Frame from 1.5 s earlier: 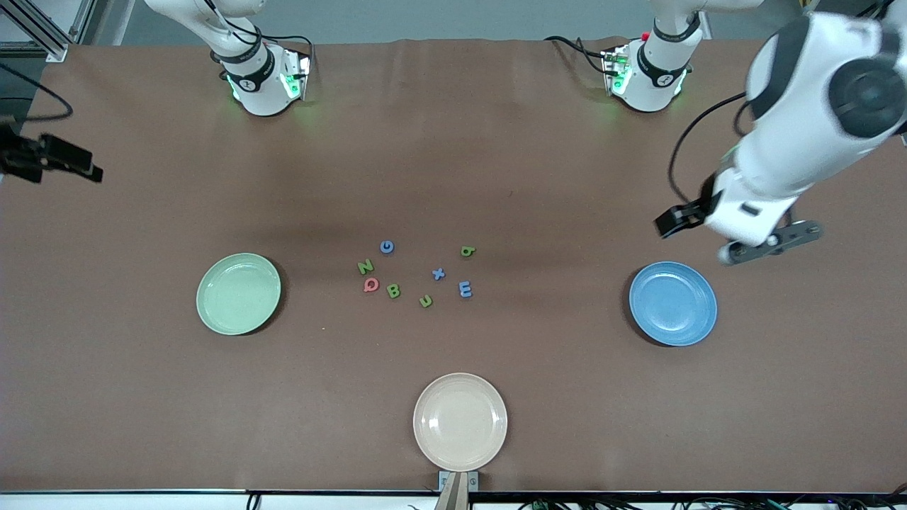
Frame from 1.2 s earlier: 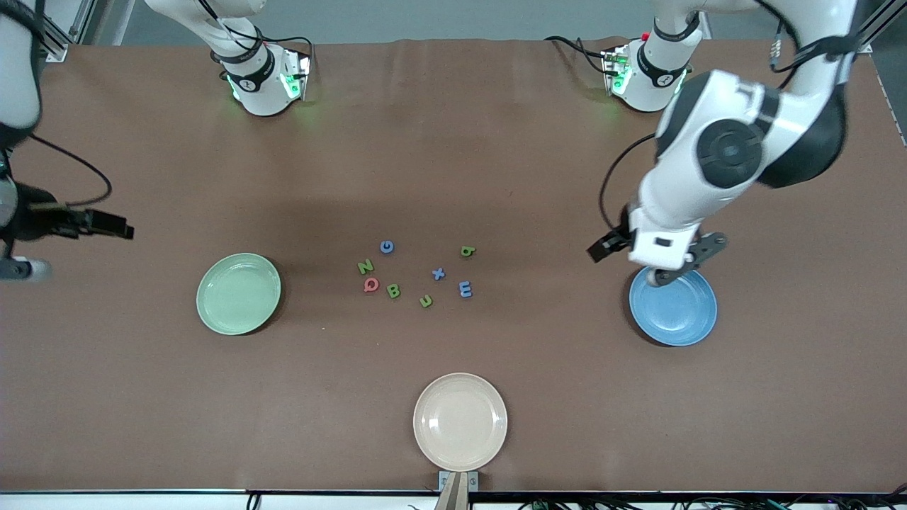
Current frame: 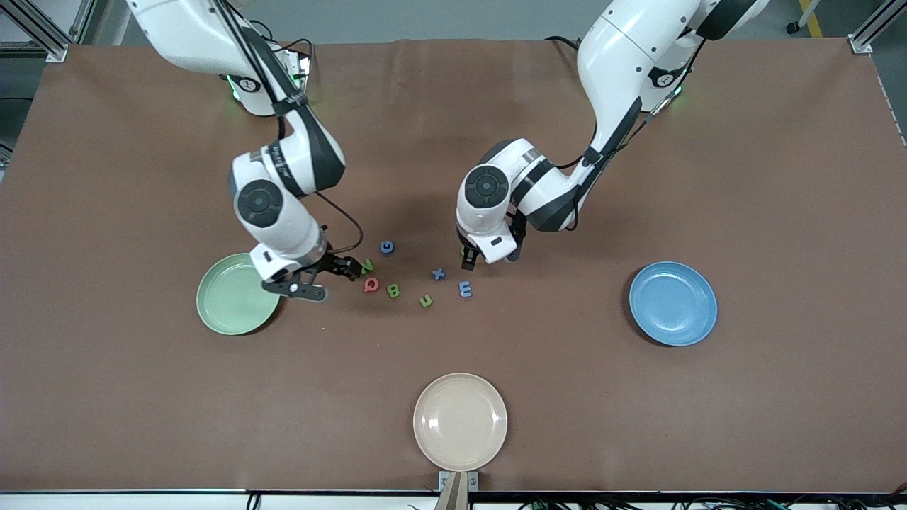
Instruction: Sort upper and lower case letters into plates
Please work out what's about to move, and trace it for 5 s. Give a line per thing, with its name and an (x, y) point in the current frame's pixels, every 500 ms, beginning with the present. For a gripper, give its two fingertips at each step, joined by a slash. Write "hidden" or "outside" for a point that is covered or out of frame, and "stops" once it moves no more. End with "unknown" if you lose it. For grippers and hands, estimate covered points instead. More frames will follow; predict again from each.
robot's left gripper: (469, 261)/(477, 229) (467, 263)/(472, 235) (465, 260)/(469, 237) (472, 264)/(474, 254) (557, 296)/(560, 284) (662, 305)/(667, 294) (689, 303)/(695, 291) (655, 321)/(671, 286) (549, 306)/(570, 272) (471, 287)/(502, 267) (457, 288)/(487, 278)
robot's right gripper: (315, 270)/(352, 277) (348, 268)/(384, 271) (346, 269)/(380, 270) (351, 269)/(379, 269) (360, 269)/(376, 269) (352, 272)/(365, 272) (275, 290)/(288, 289) (228, 288)/(240, 286) (236, 283)/(255, 280) (223, 285)/(259, 280) (280, 281)/(317, 284)

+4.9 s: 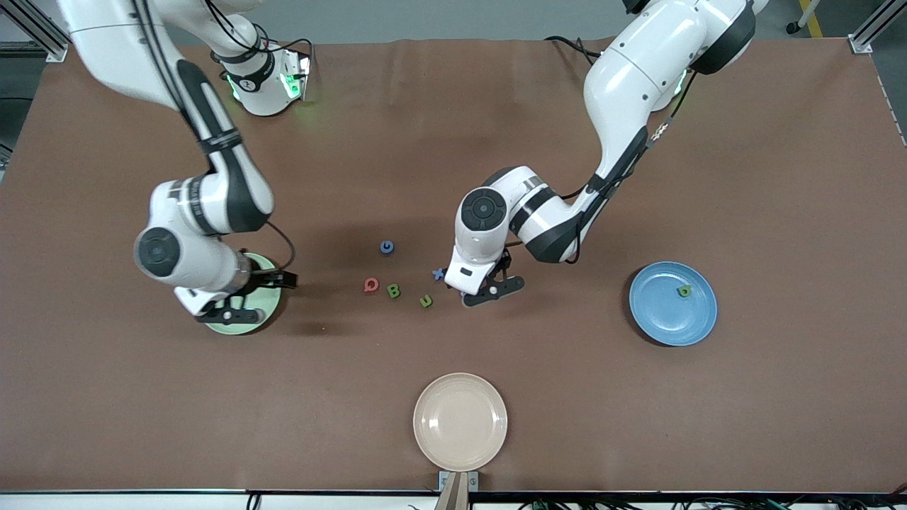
red letter Q: (371, 285) hidden hidden hidden hidden hidden hidden hidden hidden hidden (258, 290)
robot's left gripper: (459, 285)/(491, 274) (460, 290)/(483, 283) (456, 291)/(477, 285) (458, 291)/(473, 287) (479, 294)/(489, 290) (555, 298)/(566, 293) (661, 301)/(673, 298) (672, 301)/(685, 296) (633, 307)/(666, 290) (513, 285)/(544, 266) (453, 282)/(472, 268)
robot's right gripper: (256, 283)/(293, 284) (334, 279)/(369, 286) (348, 286)/(378, 293) (356, 285)/(383, 291) (365, 287)/(378, 290) (316, 295)/(330, 296) (252, 295)/(266, 295) (254, 291)/(268, 291) (248, 292)/(271, 292) (251, 291)/(288, 294) (335, 284)/(372, 284)

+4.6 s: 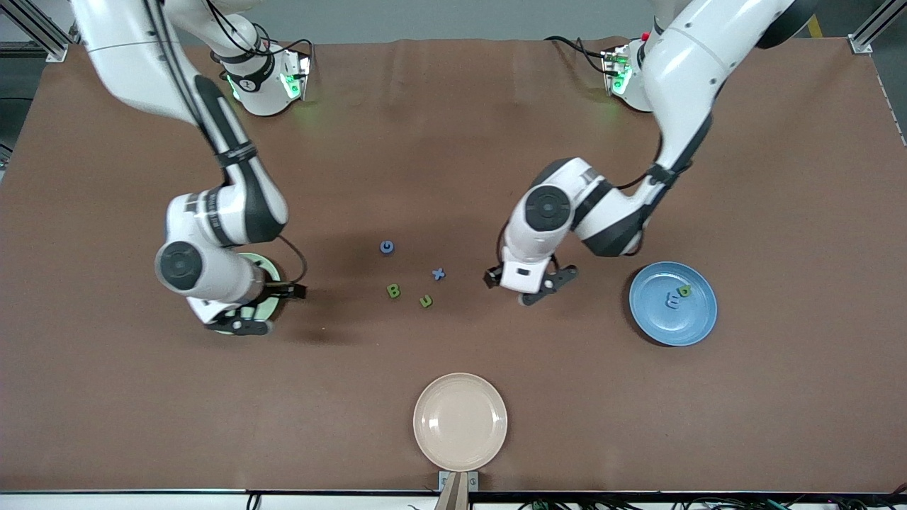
green letter B: (394, 290) (394, 290) hidden hidden hidden hidden hidden hidden (224, 296) stops
blue lowercase x: (438, 273) hidden hidden hidden hidden hidden hidden hidden (655, 302) hidden (651, 299)
robot's left gripper: (497, 283)/(527, 264) (447, 283)/(466, 269) (432, 284)/(447, 272) (432, 282)/(445, 272) (440, 283)/(449, 275) (505, 311)/(514, 301) (622, 301)/(632, 293) (675, 299)/(686, 291) (653, 307)/(682, 285) (537, 301)/(564, 275) (468, 312)/(492, 288)
robot's right gripper: (265, 289)/(302, 293) (343, 285)/(381, 284) (368, 291)/(401, 290) (377, 292)/(404, 291) (383, 296)/(394, 295) (304, 298)/(315, 298) (216, 299)/(227, 296) (219, 297)/(229, 293) (216, 296)/(240, 289) (227, 284)/(263, 280) (321, 258)/(356, 263)

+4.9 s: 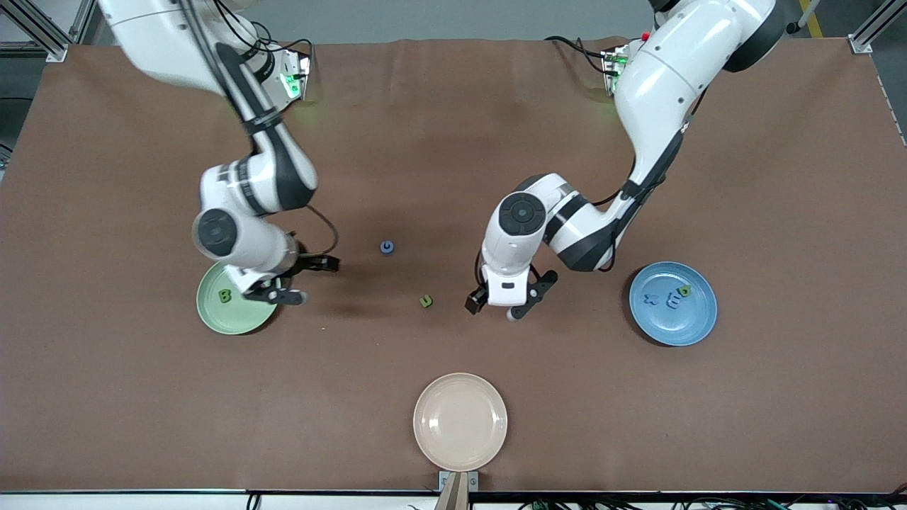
blue letter G: (387, 246) hidden hidden hidden (387, 246) hidden hidden hidden hidden (240, 303) (240, 303)
robot's left gripper: (478, 308)/(502, 283) (439, 312)/(462, 289) (420, 313)/(442, 292) (414, 312)/(435, 293) (418, 309)/(432, 296) (420, 308)/(432, 297) (421, 307)/(429, 299) (443, 319)/(451, 310) (499, 325)/(508, 315) (568, 321)/(577, 311) (634, 306)/(645, 298)
robot's right gripper: (298, 264)/(334, 267) (358, 248)/(392, 255) (370, 246)/(401, 253) (376, 245)/(402, 251) (385, 247)/(399, 250) (354, 258)/(367, 261) (255, 286)/(269, 286) (223, 294)/(237, 293) (234, 299)/(249, 299) (220, 302)/(256, 300) (182, 285)/(222, 284)

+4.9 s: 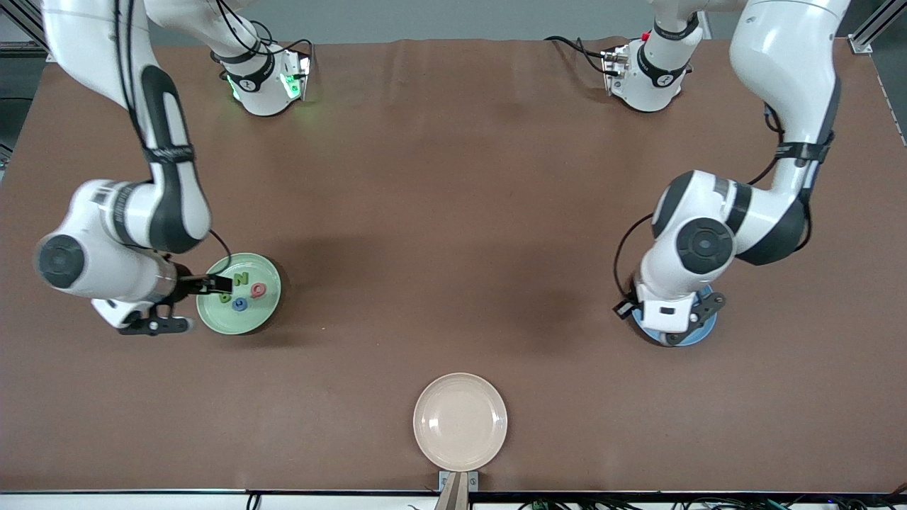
robot's left gripper: (627, 307)/(637, 299) (673, 304)/(683, 296) (682, 306)/(705, 287) (707, 301)/(747, 277) (718, 293)/(766, 271) (768, 265)/(827, 247) (815, 207)/(882, 191) (827, 174)/(895, 160) (823, 165)/(889, 155) (789, 160)/(852, 154) (778, 157)/(841, 152)
robot's right gripper: (191, 289)/(230, 288) (107, 247)/(154, 246) (50, 233)/(104, 236) (57, 226)/(111, 229) (48, 222)/(99, 225) (40, 217)/(95, 216) (30, 194)/(87, 194) (23, 174)/(82, 173) (27, 166)/(86, 164) (31, 162)/(89, 160) (26, 153)/(86, 150)

